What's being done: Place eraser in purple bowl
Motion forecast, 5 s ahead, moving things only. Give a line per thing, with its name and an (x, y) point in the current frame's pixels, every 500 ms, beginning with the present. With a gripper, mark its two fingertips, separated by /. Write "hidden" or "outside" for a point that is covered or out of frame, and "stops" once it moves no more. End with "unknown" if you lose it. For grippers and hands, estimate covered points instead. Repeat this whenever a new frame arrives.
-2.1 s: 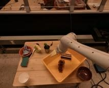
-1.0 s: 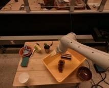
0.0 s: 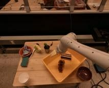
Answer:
striped whiteboard eraser: (66, 57) (66, 57) (66, 57) (66, 57) (66, 57) (66, 57) (66, 57) (66, 56) (67, 56) (68, 56) (69, 53)
robot's right gripper: (62, 54)/(52, 57) (67, 50)/(57, 54) (71, 48)/(61, 53) (71, 49)/(61, 54) (69, 52)/(61, 58) (70, 51)/(62, 56) (68, 52)/(62, 58) (67, 53)/(61, 59) (66, 56)/(64, 58) (67, 55)/(66, 56) (67, 54)/(67, 54)

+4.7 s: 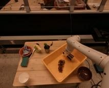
striped whiteboard eraser: (68, 55) (70, 52) (77, 51) (83, 56) (83, 56) (86, 58) (91, 63) (94, 73) (92, 74) (90, 75) (90, 76)
robot's right gripper: (67, 55)/(66, 55) (68, 52)/(68, 52) (75, 51)/(75, 51) (81, 56)/(80, 56) (80, 56)/(80, 56) (83, 57)/(83, 57) (89, 61)/(88, 61) (92, 71)/(91, 71) (92, 72)/(91, 72) (88, 72)/(87, 72) (88, 73)/(87, 72)

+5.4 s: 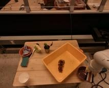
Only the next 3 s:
striped whiteboard eraser: (90, 76) (89, 78) (87, 77) (84, 77) (83, 76) (84, 75) (84, 75)
yellow plastic tray: (64, 62) (64, 62) (64, 62) (64, 62) (64, 61) (63, 61) (63, 60)
robot's right gripper: (88, 73)/(87, 72) (88, 75)/(87, 75) (86, 74)/(85, 74) (85, 76)/(80, 73) (87, 76)/(75, 71) (87, 75)/(74, 70) (87, 74)/(74, 69)

